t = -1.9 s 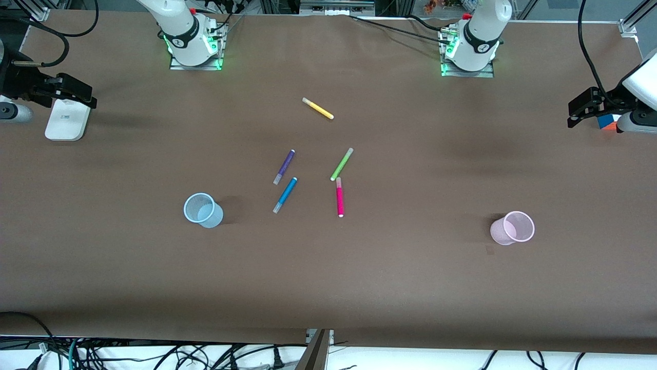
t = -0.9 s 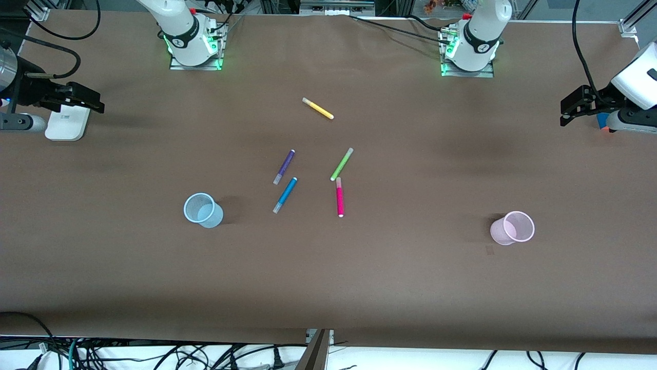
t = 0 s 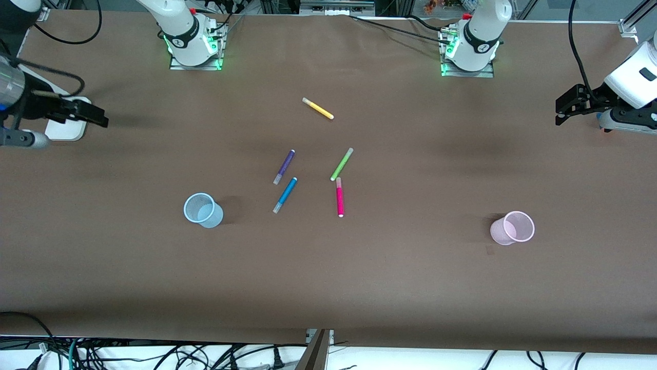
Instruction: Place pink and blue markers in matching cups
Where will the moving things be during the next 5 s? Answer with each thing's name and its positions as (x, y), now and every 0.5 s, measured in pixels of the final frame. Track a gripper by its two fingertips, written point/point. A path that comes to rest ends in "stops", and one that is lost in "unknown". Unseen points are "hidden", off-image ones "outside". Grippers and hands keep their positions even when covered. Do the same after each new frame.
blue marker: (285, 195) (285, 195) (285, 195) (285, 195) (285, 195) (285, 195) (285, 197) (273, 198) (225, 187) (197, 186) (199, 193)
pink marker: (340, 197) (340, 197) (340, 197) (340, 197) (340, 197) (340, 197) (340, 197) (340, 197) (341, 198) (349, 201) (385, 200)
robot's left gripper: (558, 122)/(603, 128) (549, 124)/(592, 130) (484, 157)/(520, 167) (419, 165)/(451, 173) (363, 175)/(392, 180) (335, 180)/(362, 183) (329, 182)/(353, 185) (332, 187)/(347, 189) (336, 188)/(343, 189) (347, 193)/(352, 194) (385, 188)/(389, 191)
robot's right gripper: (68, 121)/(106, 125) (130, 147)/(159, 162) (197, 170)/(219, 191) (245, 184)/(263, 204) (265, 193)/(280, 212) (272, 194)/(289, 210) (279, 202)/(285, 208) (270, 206)/(274, 209) (215, 195)/(219, 198) (188, 196)/(190, 199) (199, 199)/(201, 203)

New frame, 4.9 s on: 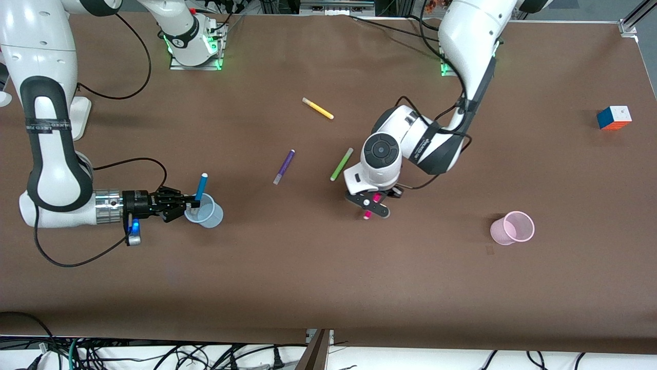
blue marker: (199, 192) (201, 201) (204, 208) stops
pink marker: (376, 199) (443, 201) (503, 201) (521, 200) hidden (531, 226) (526, 227) (520, 227) stops
robot's left gripper: (377, 189)/(381, 191) (444, 189)/(447, 193) (514, 195)/(516, 200) (542, 196)/(546, 202) (549, 213)/(552, 219) (541, 210)/(551, 228) (522, 193)/(546, 221) (506, 180)/(544, 199) (527, 160)/(569, 166) (536, 157)/(576, 158) (532, 146)/(572, 145)
robot's right gripper: (198, 200)/(199, 203) (200, 200)/(201, 203) (198, 196)/(202, 209) (176, 190)/(183, 206) (116, 166)/(144, 174) (78, 129)/(118, 135) (68, 120)/(109, 127) (66, 112)/(107, 119) (59, 106)/(97, 113) (54, 103)/(91, 110) (55, 103)/(93, 109)

